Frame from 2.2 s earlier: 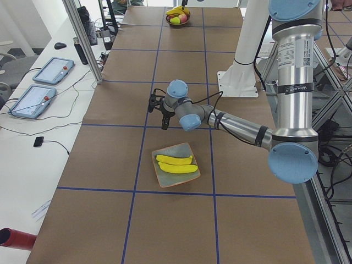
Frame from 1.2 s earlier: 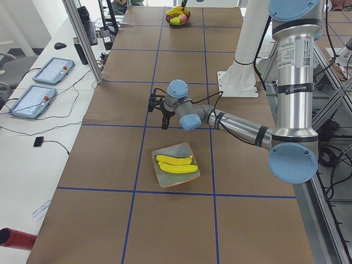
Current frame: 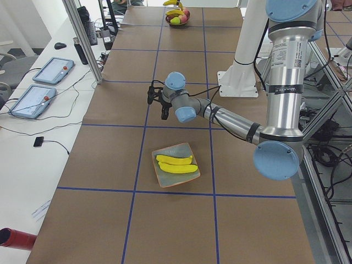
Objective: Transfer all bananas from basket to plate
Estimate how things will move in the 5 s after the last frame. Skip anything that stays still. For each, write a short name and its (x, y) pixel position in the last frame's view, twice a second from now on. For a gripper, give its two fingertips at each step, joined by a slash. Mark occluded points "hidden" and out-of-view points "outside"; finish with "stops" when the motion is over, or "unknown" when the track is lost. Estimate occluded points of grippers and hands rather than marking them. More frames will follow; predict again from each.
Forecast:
yellow banana: (173, 3) (167, 12) (161, 21) (155, 30) (158, 36) (163, 41) (167, 45) stops
robot's left gripper: (163, 117)/(164, 103) (159, 102)/(160, 87) (159, 83)/(159, 69) (160, 72)/(160, 58) (162, 60)/(160, 46) (163, 54)/(161, 40) (164, 52)/(162, 38) (165, 51)/(163, 36) (167, 50)/(165, 36) stops
robot's right gripper: (179, 5)/(179, 4) (167, 9)/(168, 8) (162, 20)/(163, 19) (160, 31)/(162, 31) (165, 37)/(167, 38) (169, 42)/(170, 43) (171, 45)/(172, 45) (172, 44)/(172, 45) stops

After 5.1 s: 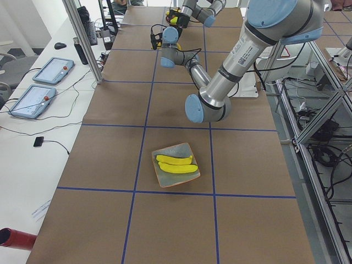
yellow banana: (169, 45) (170, 44) (170, 49) (166, 73) (161, 101) (159, 125) (162, 137) (165, 149) (169, 149) (172, 150) (175, 150)
robot's left gripper: (167, 48)/(165, 38) (168, 46)/(167, 39) (167, 49)/(166, 42) (163, 66)/(162, 60) (159, 103)/(159, 96) (159, 129)/(159, 123) (160, 144)/(161, 138) (165, 152)/(165, 146) (171, 152)/(171, 146) (174, 153)/(174, 148) (174, 153)/(174, 148)
robot's right gripper: (174, 45)/(174, 46) (175, 44)/(174, 45) (179, 36)/(177, 39) (177, 35)/(176, 36) (175, 35)/(175, 36) (174, 36)/(174, 36) stops

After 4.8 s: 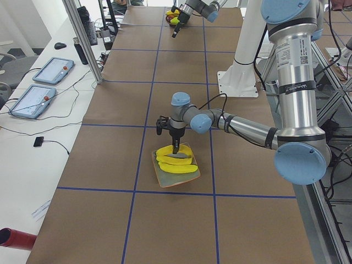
robot's left gripper: (174, 153)/(174, 148) (174, 153)/(174, 148) (173, 156)/(173, 146) (171, 153)/(172, 141) (166, 130)/(167, 118) (165, 123)/(166, 111) (165, 121)/(166, 109) (169, 120)/(169, 107) stops
robot's right gripper: (173, 38)/(174, 38) (173, 38)/(174, 38) (173, 38)/(174, 38) (173, 37)/(174, 37) (171, 34)/(171, 33) (165, 22)/(166, 19) (171, 13)/(171, 9) (178, 12)/(177, 9) stops

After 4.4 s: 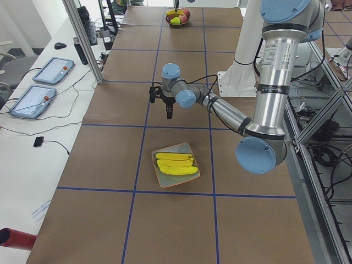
yellow banana: (175, 12) (175, 12) (175, 12) (175, 11) (174, 9) (173, 7) hidden hidden hidden hidden (155, 24)
robot's left gripper: (169, 118)/(169, 106) (169, 118)/(169, 106) (168, 118)/(168, 106) (168, 118)/(168, 106) (168, 119)/(168, 106) (168, 119)/(168, 106) (168, 118)/(167, 105) (167, 115)/(167, 102) (165, 105)/(165, 92) (160, 93)/(162, 81) (155, 88)/(158, 75)
robot's right gripper: (177, 13)/(176, 9) (177, 13)/(177, 9) (178, 14)/(177, 10) (177, 14)/(177, 12) (175, 12)/(175, 10) (175, 8)/(175, 6) (175, 5)/(175, 3) outside outside (157, 13)/(157, 12) (156, 27)/(156, 26)

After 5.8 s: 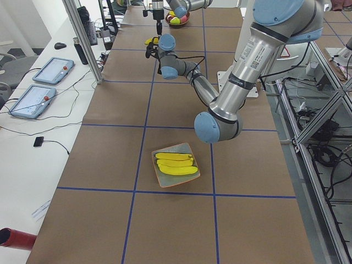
yellow banana: (158, 41) (163, 49) (166, 53) (166, 54) (165, 55) (165, 56) (165, 56) (165, 56) (165, 56) (166, 56) (164, 60)
robot's left gripper: (161, 71)/(165, 59) (166, 67)/(170, 54) (170, 64)/(175, 51) (172, 62)/(177, 49) (172, 63)/(177, 50) (173, 63)/(177, 50) (173, 62)/(178, 51) (174, 62)/(178, 51) (175, 59)/(177, 54) (175, 59)/(177, 53) (174, 63)/(176, 57)
robot's right gripper: (161, 41)/(161, 40) (165, 47)/(165, 47) (168, 52)/(168, 51) (167, 56)/(167, 54) (167, 56)/(167, 55) (167, 56)/(167, 55) (167, 56)/(167, 55) (167, 55)/(167, 54) (168, 55)/(168, 54) (169, 53)/(169, 51) (167, 46)/(167, 45)

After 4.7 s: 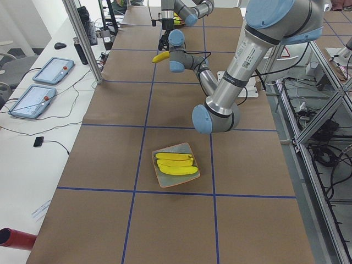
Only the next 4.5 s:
yellow banana: (166, 56) (161, 68) (154, 88) (158, 115) (161, 139) (163, 161) (166, 174) (169, 176) (171, 175) (172, 175)
robot's left gripper: (175, 59)/(177, 53) (172, 68)/(174, 63) (164, 90)/(165, 84) (166, 119)/(167, 112) (172, 142)/(174, 135) (173, 166)/(175, 159) (177, 180)/(180, 173) (180, 180)/(184, 174) (183, 180)/(187, 174) (183, 180)/(187, 174)
robot's right gripper: (170, 50)/(169, 49) (165, 44)/(165, 42) stops

